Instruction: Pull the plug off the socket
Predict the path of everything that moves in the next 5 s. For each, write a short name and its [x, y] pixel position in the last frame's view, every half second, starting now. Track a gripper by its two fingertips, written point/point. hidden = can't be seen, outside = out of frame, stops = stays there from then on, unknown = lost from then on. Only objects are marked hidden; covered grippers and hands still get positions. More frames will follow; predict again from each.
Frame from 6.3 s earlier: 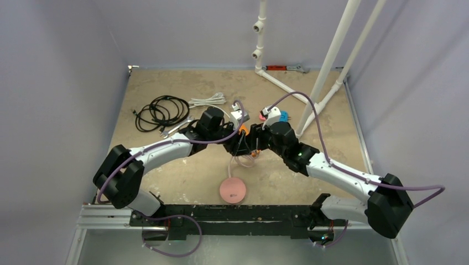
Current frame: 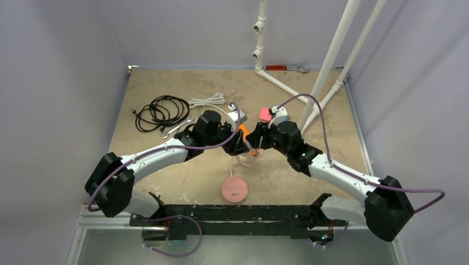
robot's left gripper: [245, 144]/[249, 149] [245, 144]/[249, 148] [244, 144]/[248, 148] [232, 129]/[242, 140] [237, 133]/[248, 145] [245, 143]/[254, 156] [247, 146]/[253, 154] [248, 148]/[253, 154] [247, 146]/[252, 152] [244, 144]/[249, 149] [246, 141]/[251, 146]

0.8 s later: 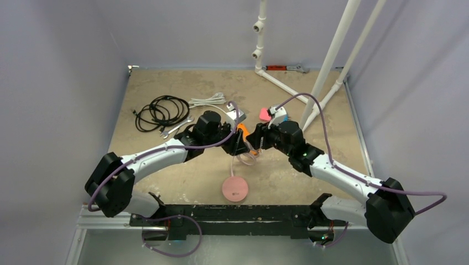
robot's left gripper: [244, 144]/[248, 148] [240, 141]/[246, 148] [234, 132]/[245, 144] [244, 140]/[253, 153] [246, 146]/[252, 154] [249, 148]/[253, 154] [247, 146]/[252, 152] stops

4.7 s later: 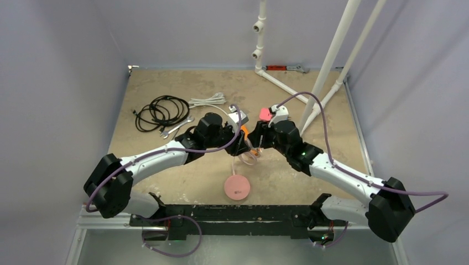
robot's left gripper: [246, 143]/[250, 148] [242, 141]/[248, 147] [243, 140]/[251, 152] [244, 146]/[251, 154] [245, 145]/[249, 151] [244, 142]/[248, 148] [241, 149]/[244, 155] [239, 147]/[243, 154] [237, 140]/[244, 155] [235, 143]/[241, 154] [241, 149]/[244, 154]
robot's right gripper: [250, 134]/[261, 132] [250, 135]/[262, 133] [247, 137]/[258, 134] [246, 138]/[257, 134] [245, 136]/[256, 132] [243, 134]/[253, 128] [238, 139]/[247, 132] [238, 138]/[248, 133] [240, 140]/[251, 136] [242, 139]/[253, 136] [244, 137]/[255, 136]

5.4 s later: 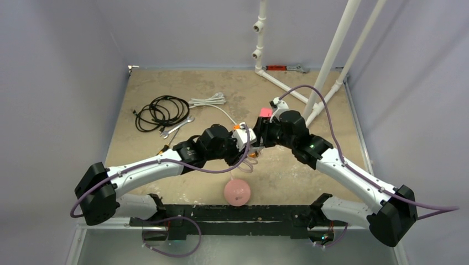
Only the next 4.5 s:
pink plug with cord: [251, 149] [249, 147] [246, 145] [250, 145] [252, 144] [247, 141] [245, 139] [247, 142] [248, 144] [248, 151]
robot's left gripper: [244, 149]/[247, 156] [244, 153]/[245, 154] [242, 149]/[243, 150] [247, 151]/[248, 153] [249, 150]/[249, 151] [242, 147]/[243, 148] [239, 144]/[240, 145] [244, 144]/[245, 145] [242, 149]/[243, 150] [233, 154]/[234, 155]

